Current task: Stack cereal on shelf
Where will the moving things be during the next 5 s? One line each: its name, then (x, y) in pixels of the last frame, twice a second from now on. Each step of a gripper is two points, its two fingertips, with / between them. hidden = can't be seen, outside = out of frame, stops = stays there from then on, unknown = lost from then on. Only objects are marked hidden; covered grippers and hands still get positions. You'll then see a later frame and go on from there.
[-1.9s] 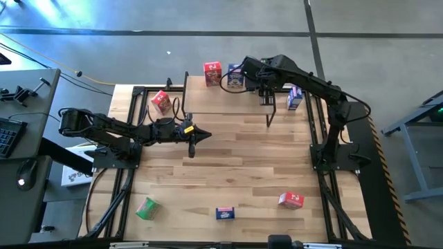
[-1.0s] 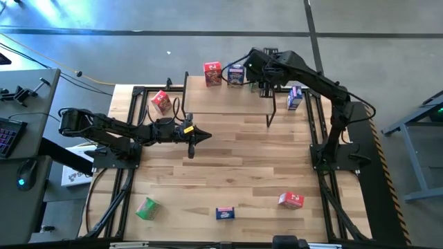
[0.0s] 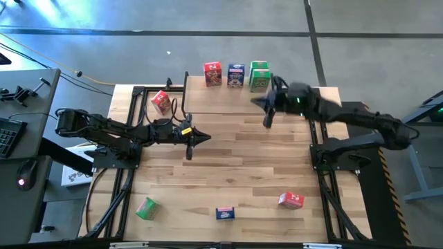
robot's left gripper: (211, 137)/(211, 137) (197, 113)/(198, 113) (162, 95)/(162, 96) (157, 93)/(162, 99) (154, 93)/(161, 100) (155, 94)/(162, 101) stops
robot's right gripper: (251, 99)/(251, 99) (255, 117)/(255, 117) (254, 120)/(254, 120) stops

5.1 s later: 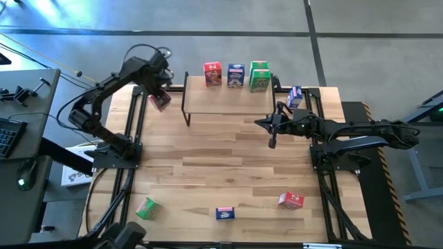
red cereal box: (160, 100) (167, 73) (188, 81) (210, 89) stops
robot's left gripper: (155, 94)/(159, 99) (157, 67)/(161, 73) (191, 76)/(193, 82) (204, 85)/(205, 91) (206, 77)/(208, 86) (202, 88)/(202, 93) (205, 106)/(206, 107) (211, 108)/(211, 108) (214, 100)/(214, 100) (207, 99)/(207, 99) (203, 94)/(203, 94)
robot's right gripper: (255, 122)/(255, 122) (254, 123)/(254, 123) (254, 123)/(254, 123) (254, 124)/(254, 124) (254, 124)/(254, 124) (254, 125)/(254, 125) (256, 131)/(256, 131) (251, 145)/(251, 145) stops

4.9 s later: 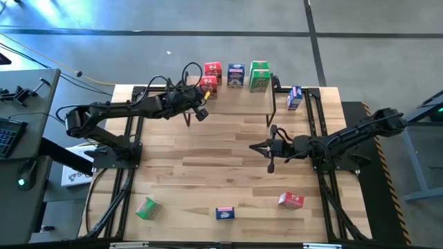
robot's left gripper: (204, 95)/(204, 95) (206, 92)/(206, 92) (208, 93)/(208, 93) (196, 88)/(196, 88) (203, 90)/(203, 90) (207, 100)/(207, 100) (214, 95)/(214, 95) (213, 93)/(213, 93) (205, 94)/(205, 94) (206, 89)/(206, 89) (214, 95)/(214, 95)

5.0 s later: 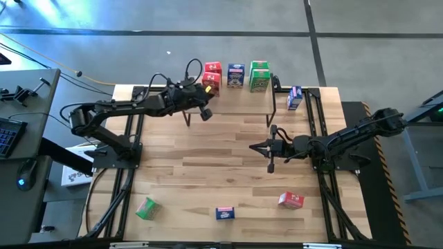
blue cereal box: (225, 213) (225, 213) (225, 213) (225, 213) (225, 213) (225, 213) (225, 213) (225, 213) (225, 213) (225, 213) (227, 176)
robot's left gripper: (214, 95)/(214, 95) (217, 91)/(217, 91) (219, 90)/(219, 90) (218, 86)/(218, 86) (220, 94)/(220, 94) (214, 114)/(214, 114) (209, 125)/(209, 125) (209, 130)/(209, 130) (209, 130)/(209, 131) (209, 134)/(209, 134) (208, 129)/(208, 130)
robot's right gripper: (249, 147)/(249, 147) (249, 147)/(249, 147) (249, 147)/(249, 147) (249, 147)/(249, 147) (249, 147)/(249, 147) (248, 145)/(248, 145) (236, 167)/(236, 163) (231, 205)/(230, 189) (226, 223)/(226, 204) (226, 220)/(226, 208) (224, 209)/(224, 199)

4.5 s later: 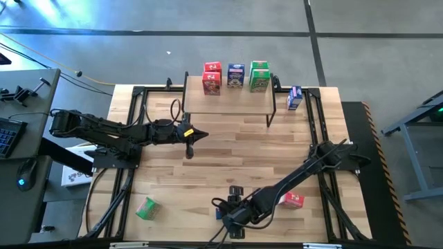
blue cereal box: (225, 213) (227, 176) (229, 139) (231, 102) (233, 95) (235, 88) (236, 84) stops
robot's left gripper: (209, 134)/(209, 134) (208, 129)/(208, 130) (208, 118)/(208, 118) (206, 111)/(206, 111) stops
robot's right gripper: (226, 220)/(226, 208) (224, 209)/(224, 199) (228, 149)/(228, 139) (232, 108)/(232, 100) (237, 91)/(238, 83) (237, 90)/(238, 82) (236, 90)/(237, 80) (233, 87)/(234, 76) (236, 84)/(238, 74) (247, 88)/(247, 87) (243, 88)/(244, 87)

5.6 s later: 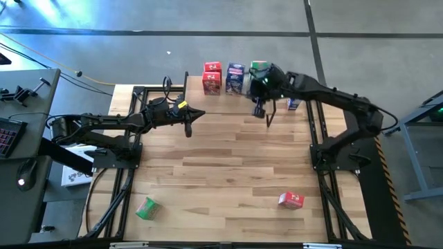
red cereal box: (291, 201) (291, 201) (291, 201) (291, 201) (291, 201) (291, 201) (291, 201) (291, 201) (291, 201) (291, 201) (269, 182)
robot's left gripper: (205, 112)/(205, 112) (205, 112)/(205, 112) (206, 116)/(206, 116) (207, 122)/(207, 122) (207, 123)/(207, 123) stops
robot's right gripper: (247, 96)/(247, 96) (249, 120)/(249, 120) (249, 138)/(249, 138) (229, 151)/(229, 151) (231, 160)/(231, 160) (266, 178)/(266, 178) (293, 196)/(295, 191) (295, 210)/(300, 195) (292, 207)/(297, 193) (288, 205)/(291, 197) (271, 187)/(272, 179)

